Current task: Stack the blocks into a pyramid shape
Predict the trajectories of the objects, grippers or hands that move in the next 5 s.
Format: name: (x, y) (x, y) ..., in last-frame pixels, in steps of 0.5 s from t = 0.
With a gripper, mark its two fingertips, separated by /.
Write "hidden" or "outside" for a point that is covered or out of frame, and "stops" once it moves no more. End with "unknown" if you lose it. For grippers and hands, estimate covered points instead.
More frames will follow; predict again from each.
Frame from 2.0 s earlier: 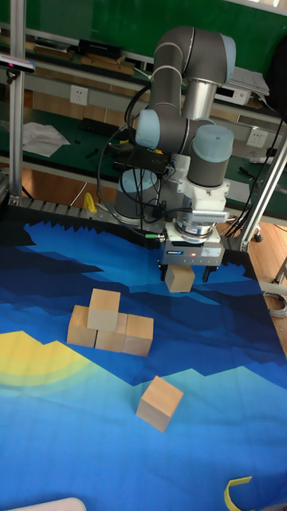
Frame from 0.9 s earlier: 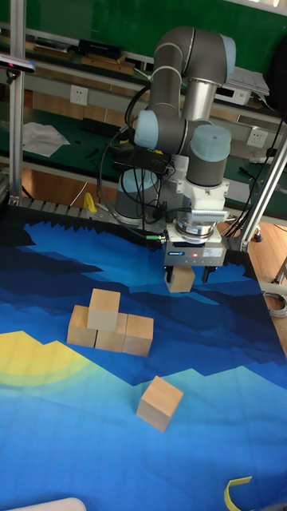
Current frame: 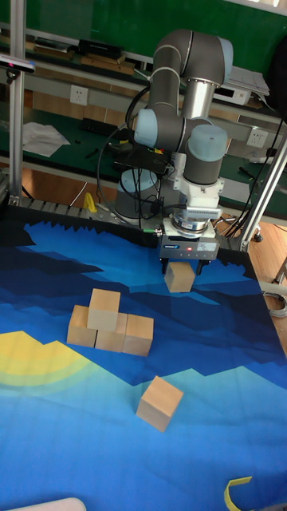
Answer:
wooden cube block: (180, 278) (180, 278) (180, 278) (180, 278) (181, 277) (182, 275) (183, 280) (183, 293) (181, 299) (179, 304) (178, 306)
robot gripper: (163, 273)/(198, 275) (165, 275)/(197, 276) (167, 277)/(196, 278) (169, 278)/(195, 279) (170, 278)/(195, 279) (171, 275)/(196, 277) (168, 270)/(194, 273) (164, 267)/(188, 269) (169, 270)/(186, 272) (175, 273)/(183, 275) (177, 275)/(182, 276)

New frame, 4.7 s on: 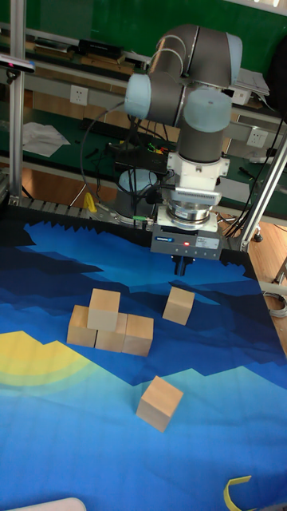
robot gripper: (177, 275)/(182, 276) (177, 275)/(182, 276) (176, 275)/(181, 276) (176, 275)/(181, 277) (178, 282)/(184, 283) (179, 286)/(188, 288) (180, 288)/(193, 292) (181, 291)/(198, 295) (173, 293)/(199, 302) (163, 297)/(199, 310) (163, 298)/(198, 311)

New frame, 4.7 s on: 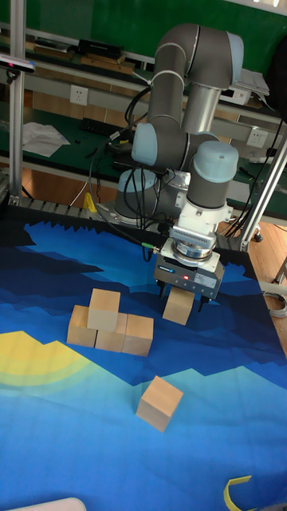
wooden cube block: (178, 306) (180, 306) (181, 307) (182, 303) (176, 298) (169, 292) (161, 285) (161, 284) (160, 283) (159, 283) (157, 286)
robot gripper: (161, 297)/(200, 311) (165, 298)/(198, 311) (169, 299)/(196, 310) (170, 296)/(196, 307) (163, 292)/(191, 301) (155, 286)/(185, 293) (147, 281)/(178, 285) (146, 279)/(178, 284) (145, 277)/(177, 283) (144, 277)/(176, 283) (142, 280)/(174, 286)

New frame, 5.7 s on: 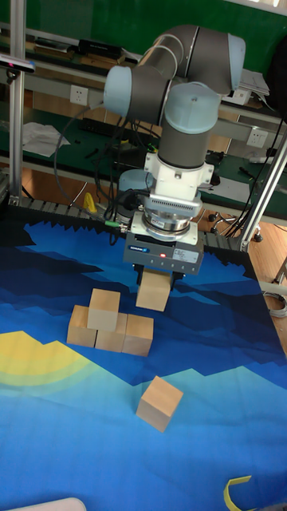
wooden cube block: (153, 290) (153, 288) (149, 294) (145, 303) (141, 310) (142, 311) (140, 313) (139, 315) stops
robot gripper: (138, 284)/(172, 290) (138, 282)/(171, 289) (134, 289)/(168, 295) (130, 297)/(163, 303) (126, 305)/(159, 310) (126, 307)/(160, 313) (124, 309)/(158, 315) (122, 312)/(156, 317) stops

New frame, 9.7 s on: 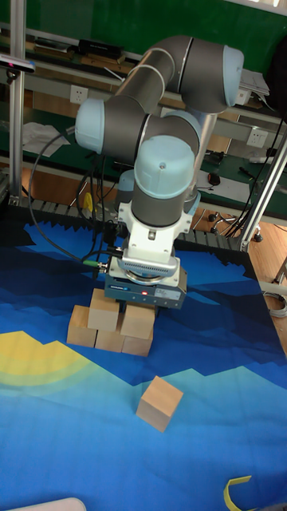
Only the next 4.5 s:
robot gripper: (120, 313)/(157, 319) (128, 307)/(161, 313) (136, 302)/(164, 308) (143, 305)/(166, 310) (153, 319)/(167, 322) (161, 329)/(166, 330) (158, 325)/(163, 326) (155, 321)/(160, 323) (155, 317)/(160, 318) (157, 311)/(162, 313)

